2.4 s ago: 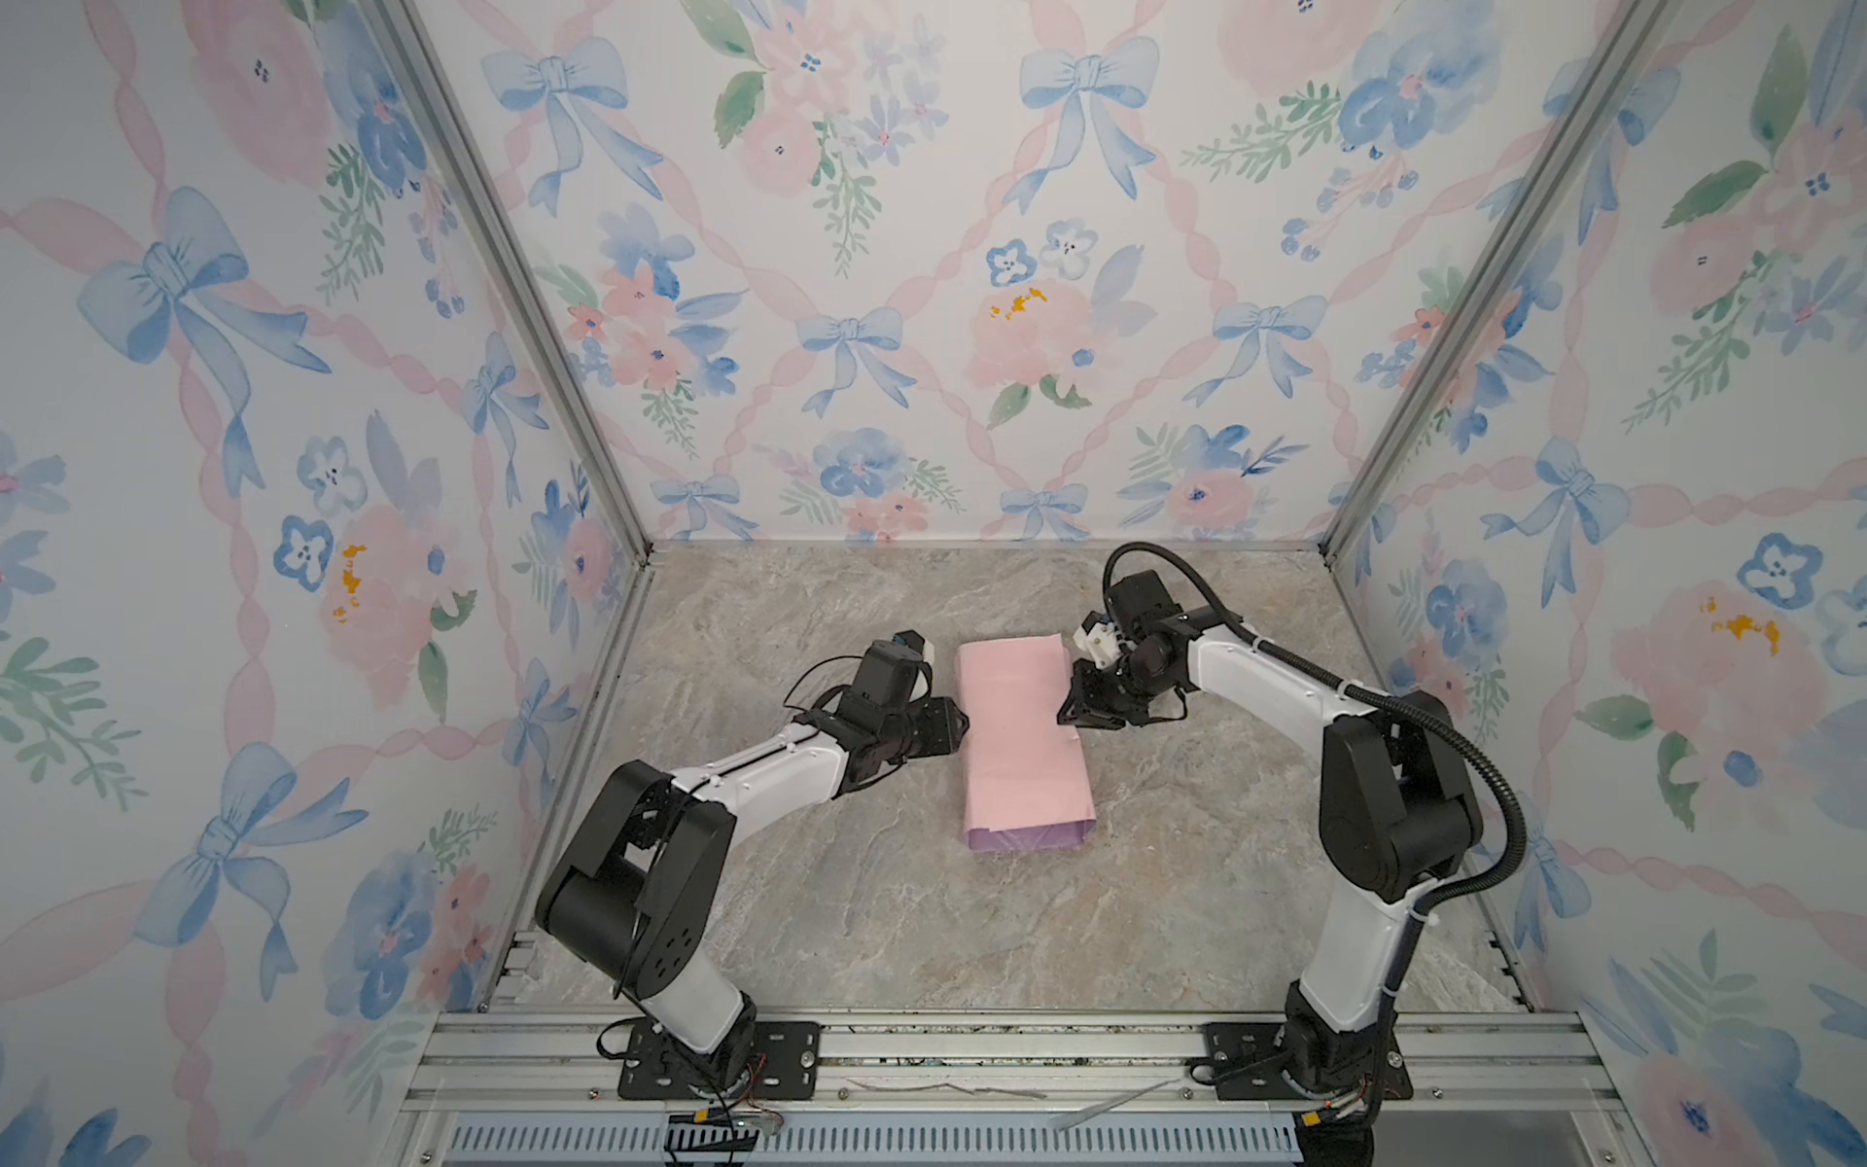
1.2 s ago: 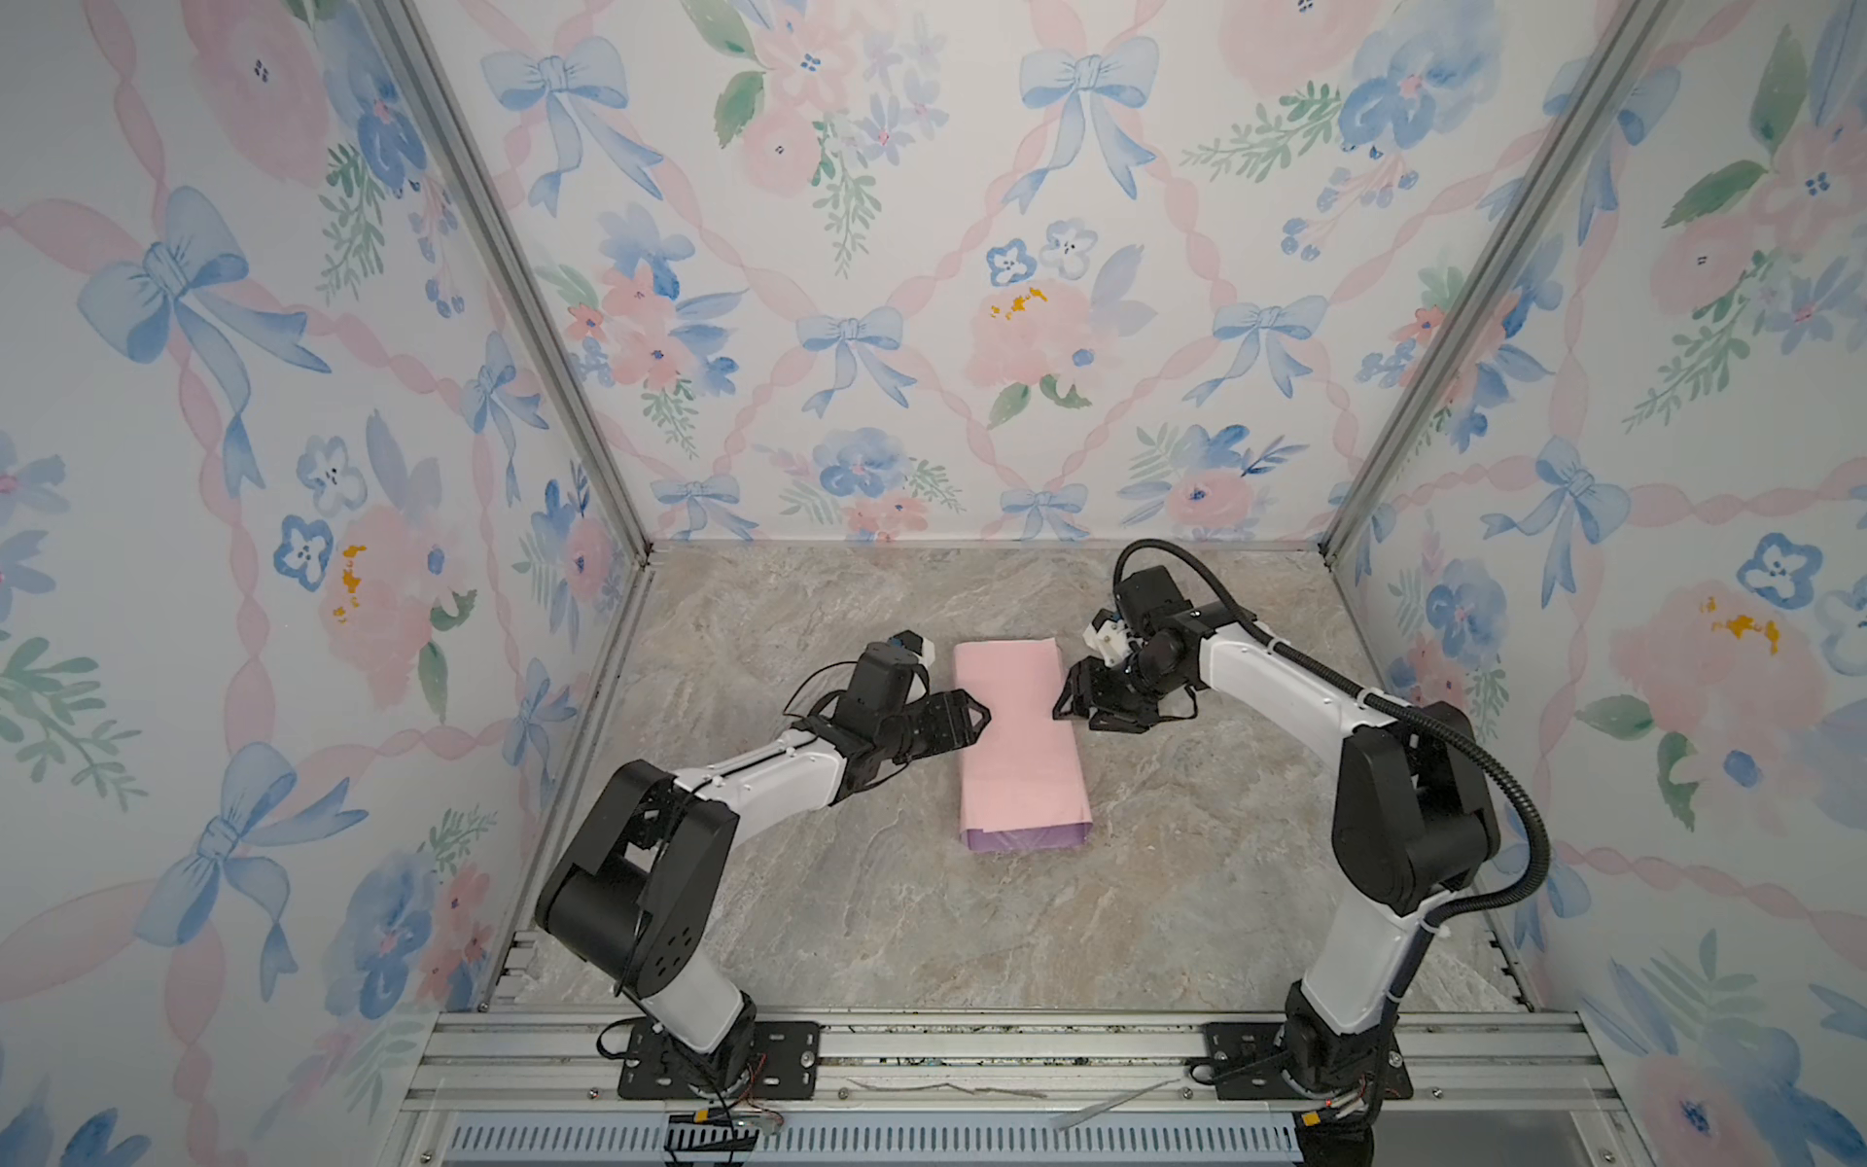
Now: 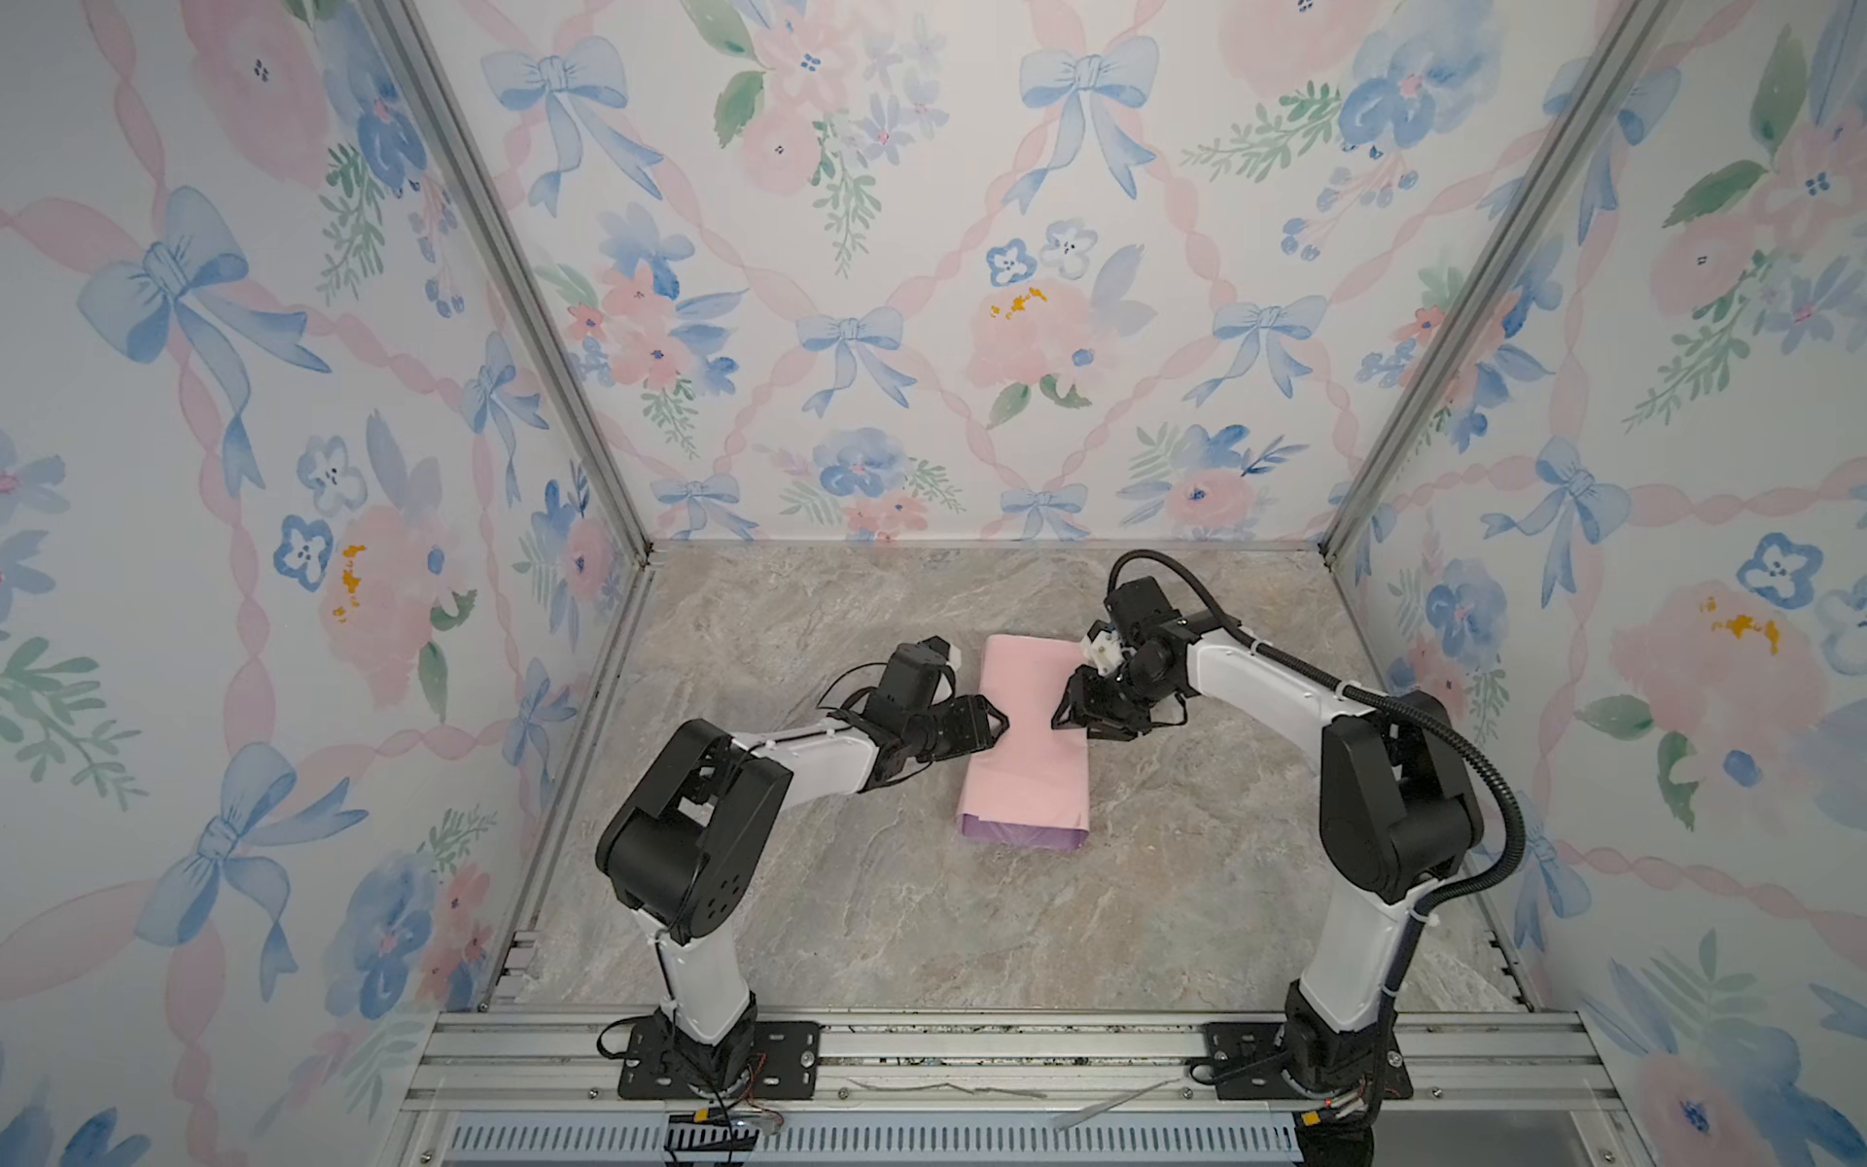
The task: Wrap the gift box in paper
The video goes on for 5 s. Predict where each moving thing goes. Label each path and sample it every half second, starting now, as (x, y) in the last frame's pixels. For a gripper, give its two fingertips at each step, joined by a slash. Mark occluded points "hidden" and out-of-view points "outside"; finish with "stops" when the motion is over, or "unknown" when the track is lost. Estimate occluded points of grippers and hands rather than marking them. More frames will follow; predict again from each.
robot's left gripper: (979, 731)/(1007, 723) (959, 717)/(993, 711) (948, 752)/(984, 744) (965, 766)/(1001, 761) (946, 772)/(984, 772) (936, 771)/(978, 783) stops
robot's right gripper: (1053, 724)/(1080, 733) (1080, 705)/(1117, 713) (1064, 718)/(1101, 727) (1035, 714)/(1069, 722) (1064, 716)/(1103, 714) (1052, 778)/(1092, 766) stops

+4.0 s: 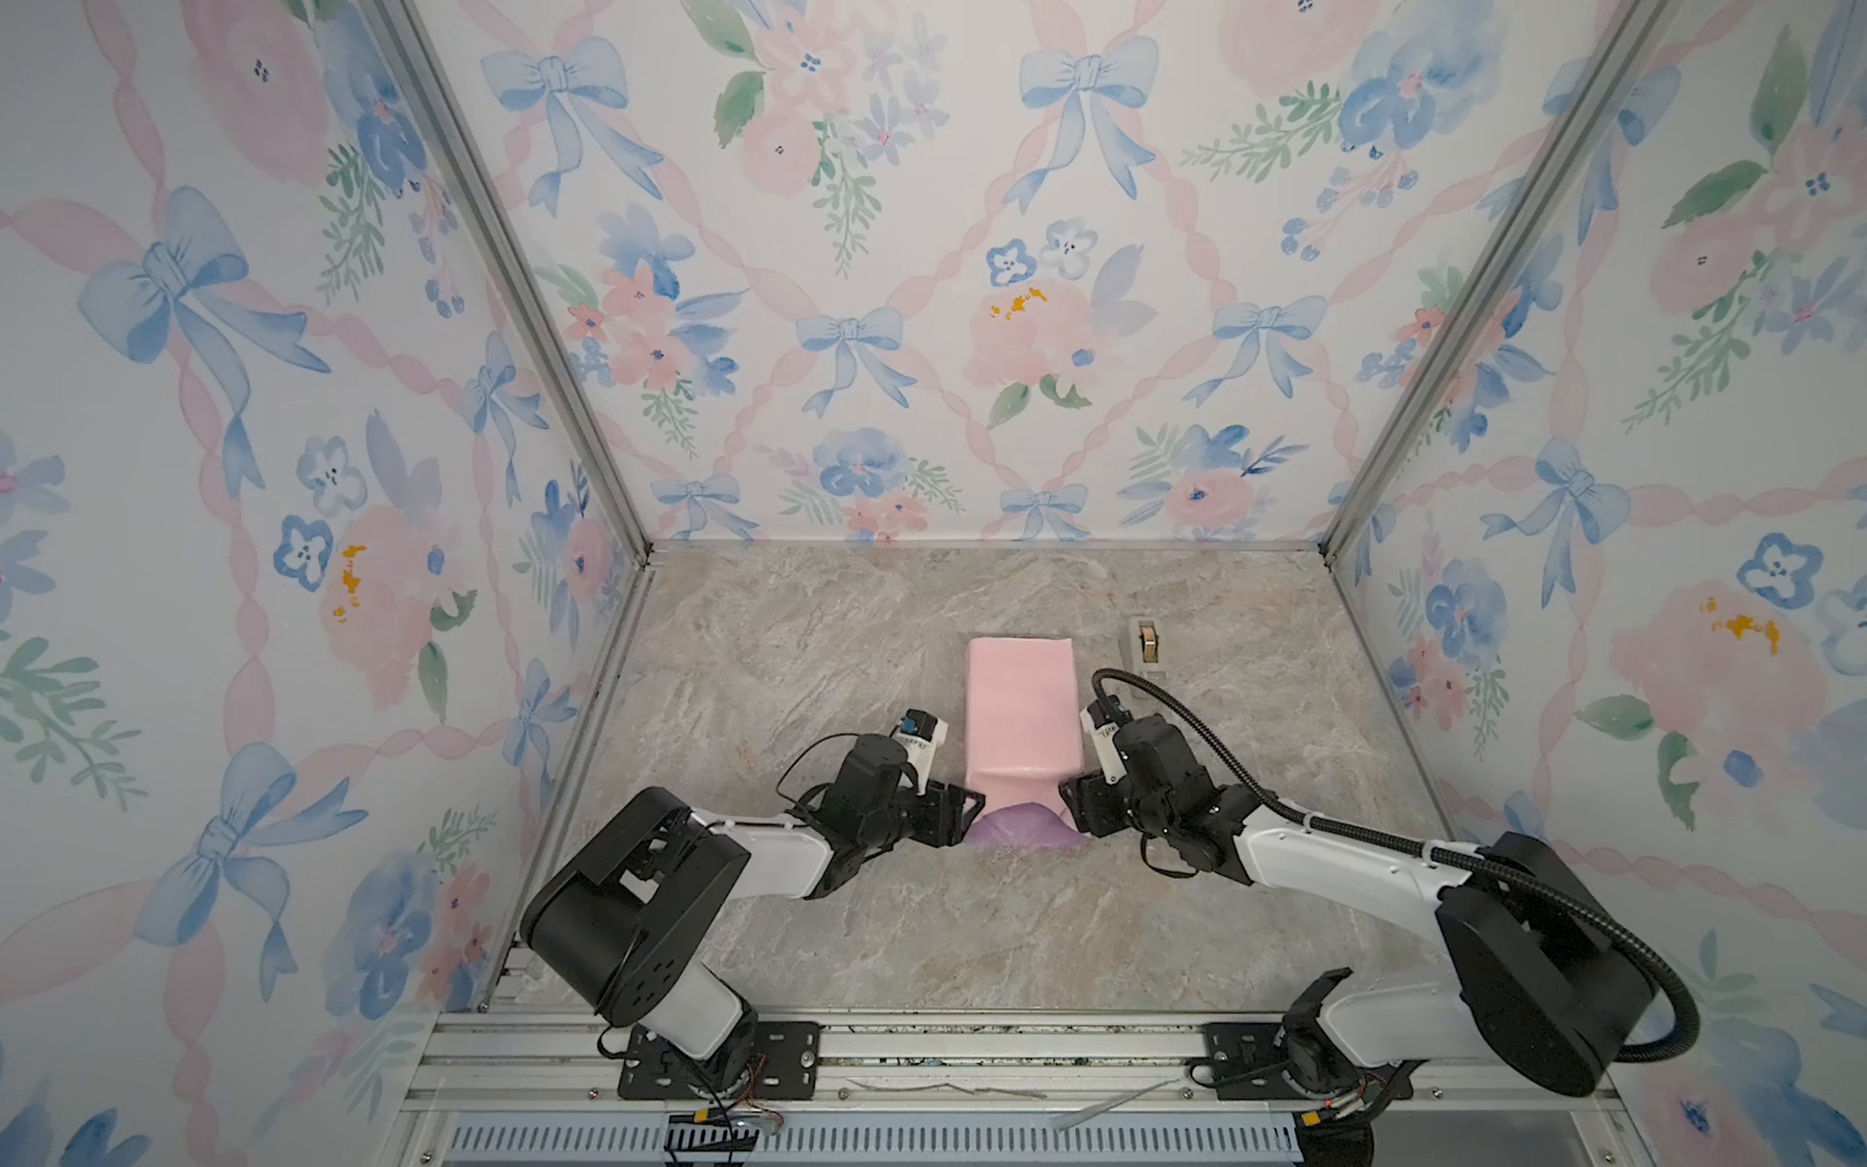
robot's left gripper: (945, 790)/(983, 801) (941, 786)/(978, 797) (940, 785)/(977, 795) (942, 781)/(979, 792) (946, 778)/(981, 789) (959, 784)/(985, 792) (968, 785)/(976, 788) (967, 785)/(973, 786) (968, 785)/(973, 786) (970, 783)/(974, 784) (953, 747)/(1000, 771)

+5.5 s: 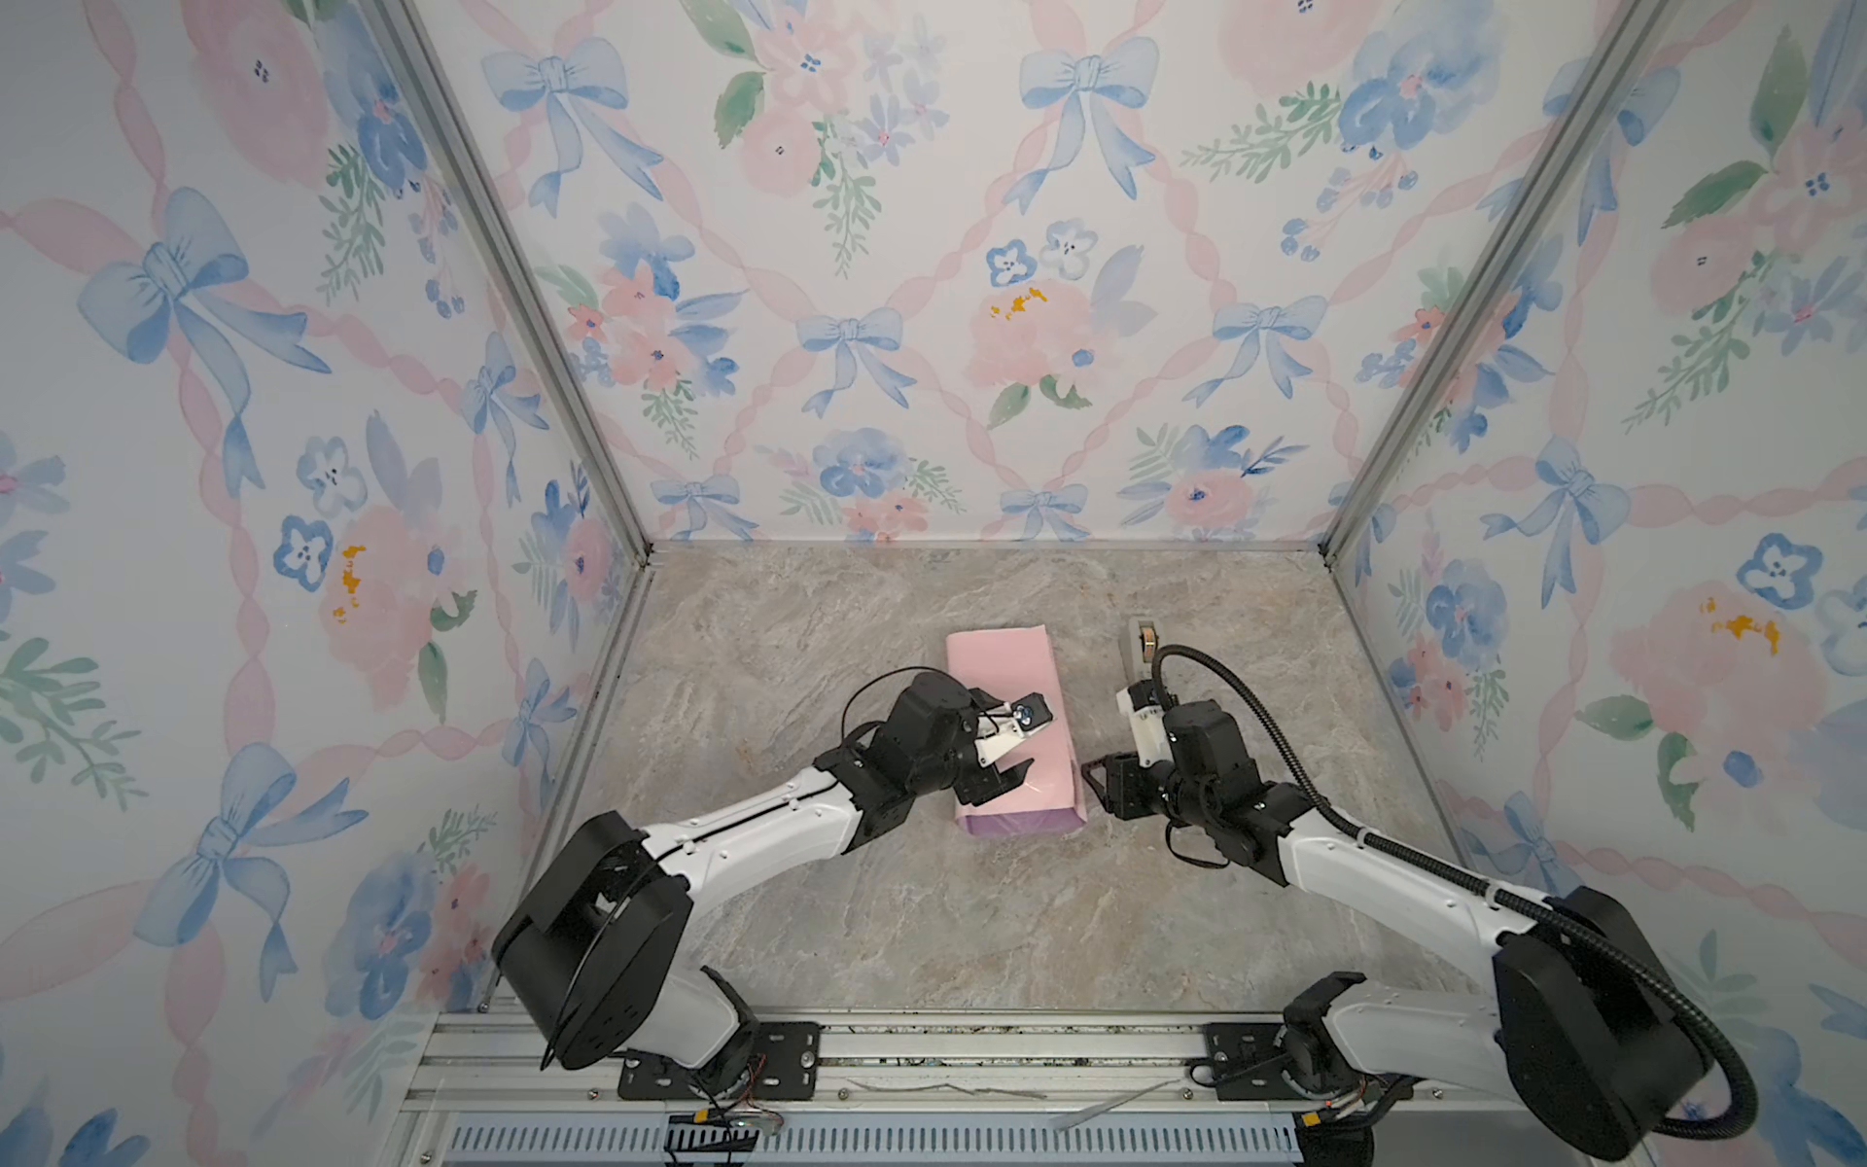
robot's right gripper: (1084, 770)/(1112, 766) (1089, 772)/(1118, 770) (1073, 789)/(1107, 779) (1058, 779)/(1090, 769) (1066, 778)/(1086, 773) (1064, 775)/(1094, 767) (1093, 782)/(1108, 782) (1080, 789)/(1090, 789) (1064, 791)/(1073, 790) (1044, 785)/(1052, 784) (1032, 786)/(1046, 785)

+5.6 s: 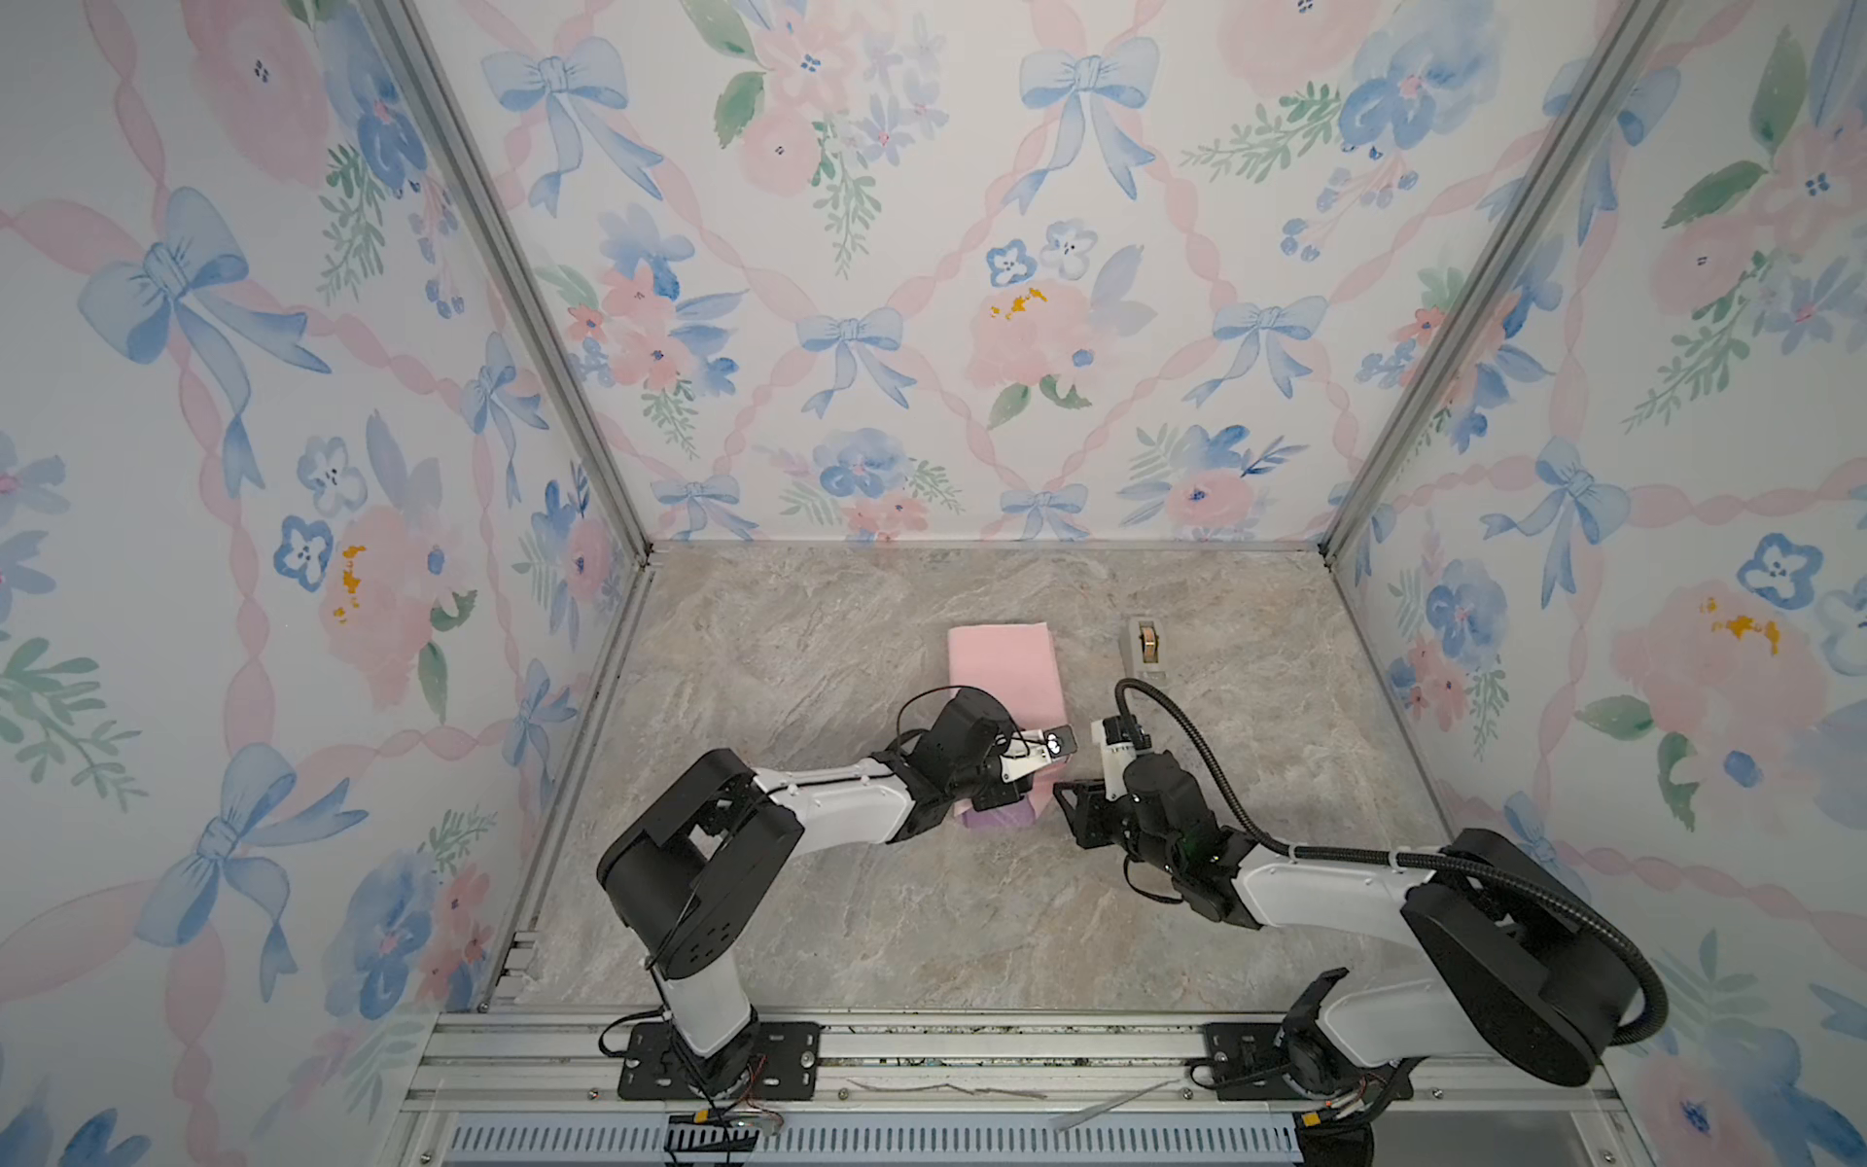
robot's left gripper: (1022, 733)/(1032, 766) (1022, 733)/(1032, 766) (1025, 734)/(1034, 765) (1027, 735)/(1037, 766) (1026, 736)/(1037, 766) (1026, 736)/(1037, 766) (1026, 737)/(1036, 767) (1024, 736)/(1035, 766) (1023, 733)/(1036, 765) (980, 659)/(1020, 691) (894, 708)/(935, 706)
robot's right gripper: (1056, 786)/(1075, 784) (1066, 787)/(1072, 787) (1039, 772)/(1045, 772) (1033, 789)/(1039, 789) (1061, 793)/(1067, 795) (1046, 775)/(1046, 775) (1046, 774)/(1046, 775) (1042, 778)/(1043, 778) (1044, 797)/(1047, 800) (1086, 714)/(1117, 729) (1033, 702)/(1070, 708)

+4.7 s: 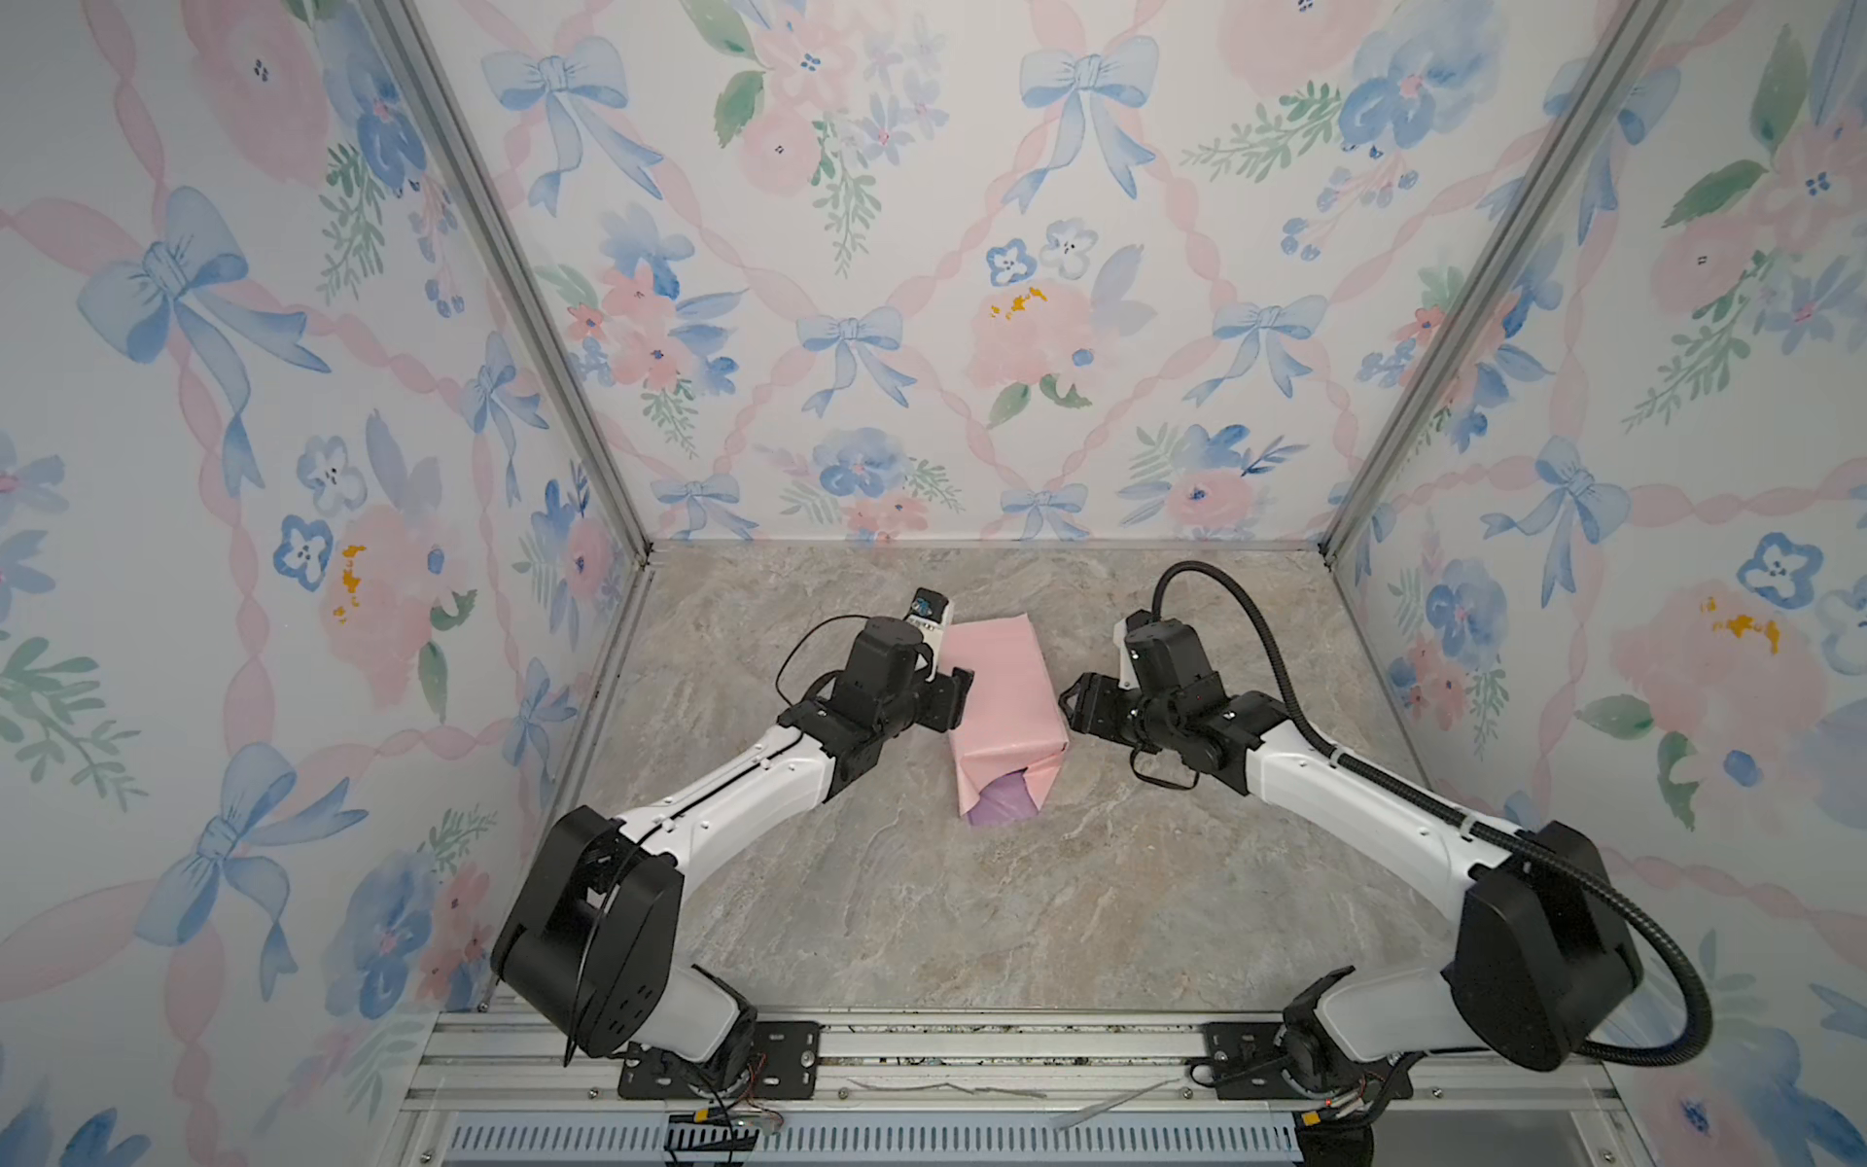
gift box in pink wrapping paper: (1001, 718) (998, 718) (998, 718) (1009, 727) (1021, 737) (1033, 747) stops
robot's left gripper: (925, 660)/(970, 676) (909, 711)/(945, 708) (954, 725)/(982, 725) (963, 722)/(999, 723) (960, 707)/(992, 706) (984, 718)/(1014, 719) (941, 743)/(976, 749) (948, 791)/(978, 800) (960, 793)/(983, 800) stops
robot's right gripper: (1062, 699)/(1101, 710) (1034, 711)/(1067, 715) (1046, 733)/(1070, 736) (1072, 733)/(1111, 739) (1047, 708)/(1075, 711) (1062, 746)/(1093, 751) stops

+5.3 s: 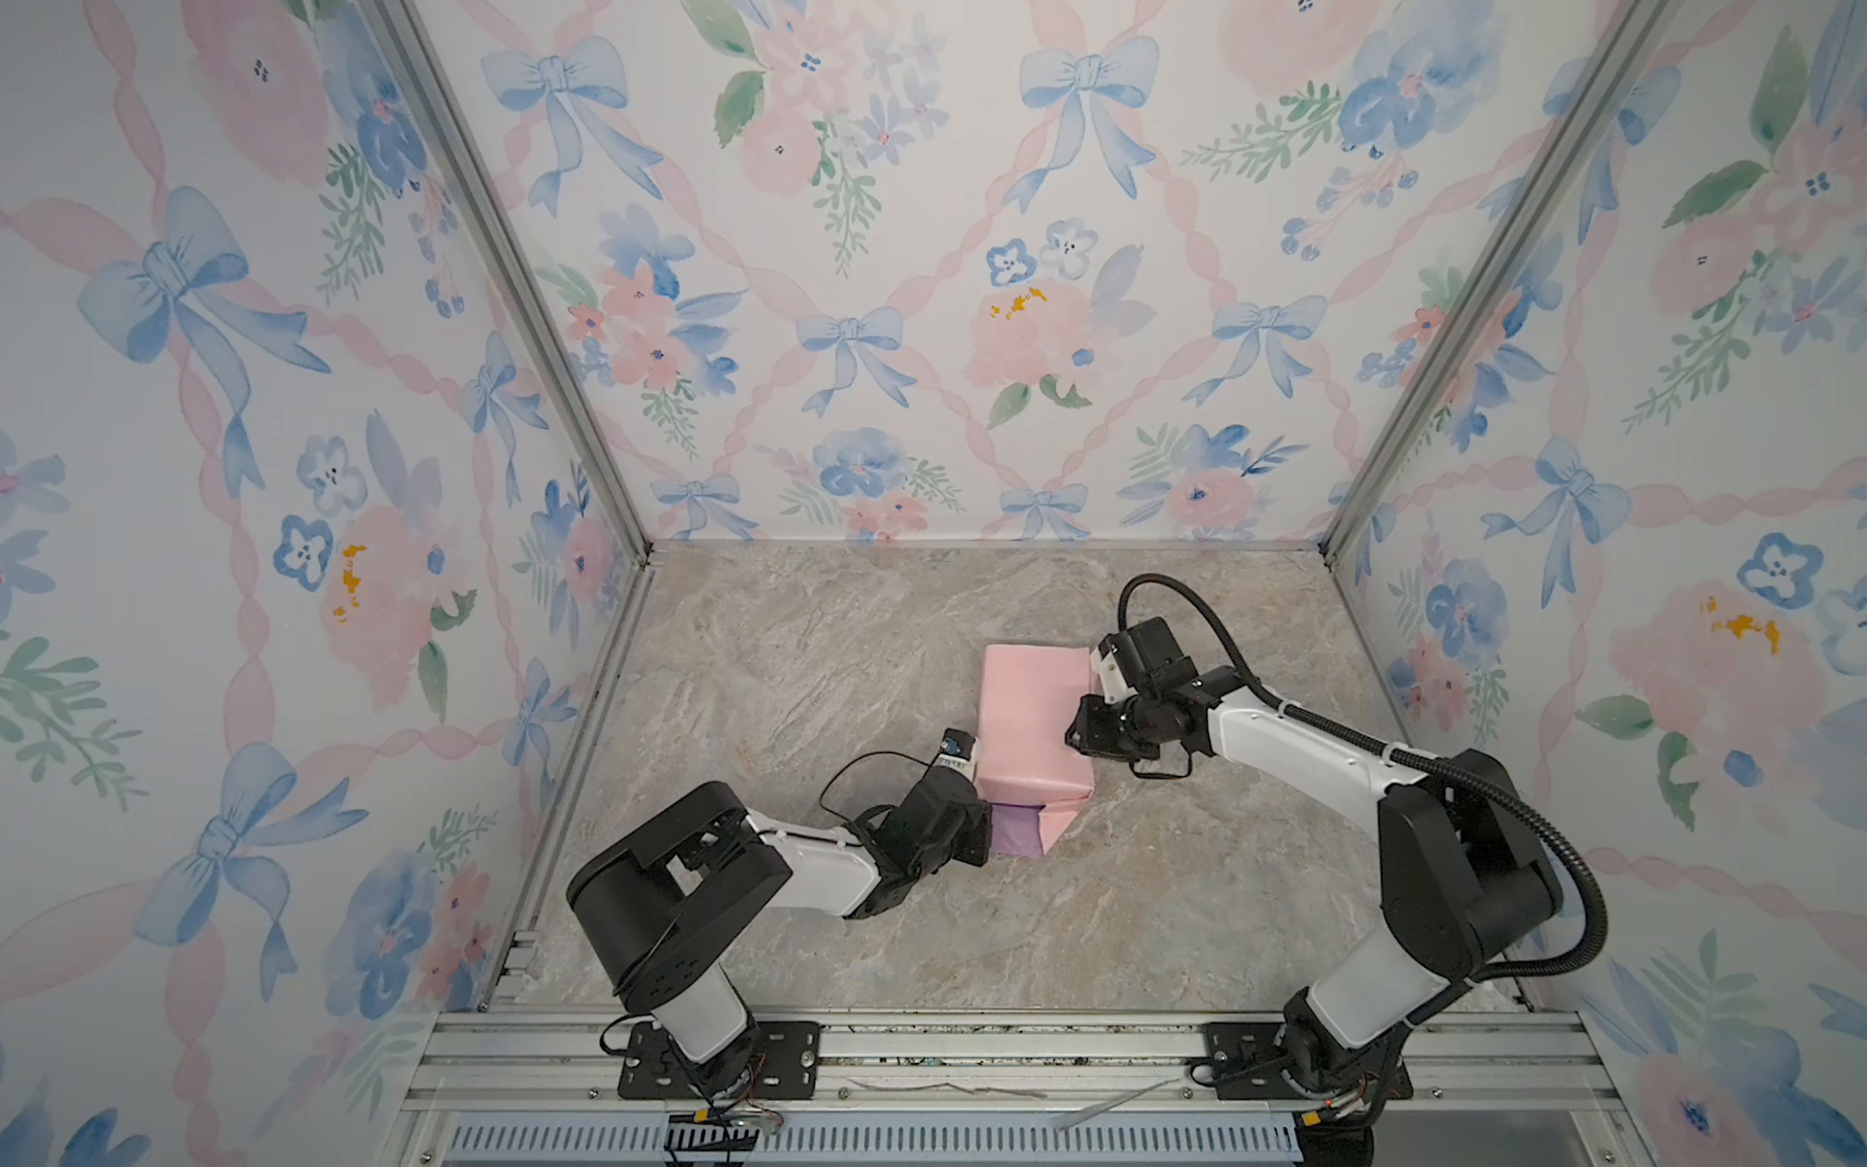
robot's left gripper: (980, 804)/(986, 805) (933, 795)/(952, 798) (945, 830)/(952, 831) (980, 821)/(986, 823) (995, 815)/(1002, 817) (1006, 807)/(1014, 810) (1006, 803)/(1017, 806) (987, 793)/(1002, 798) (966, 803)/(980, 807) (989, 795)/(1001, 799) (1000, 786)/(1013, 789)

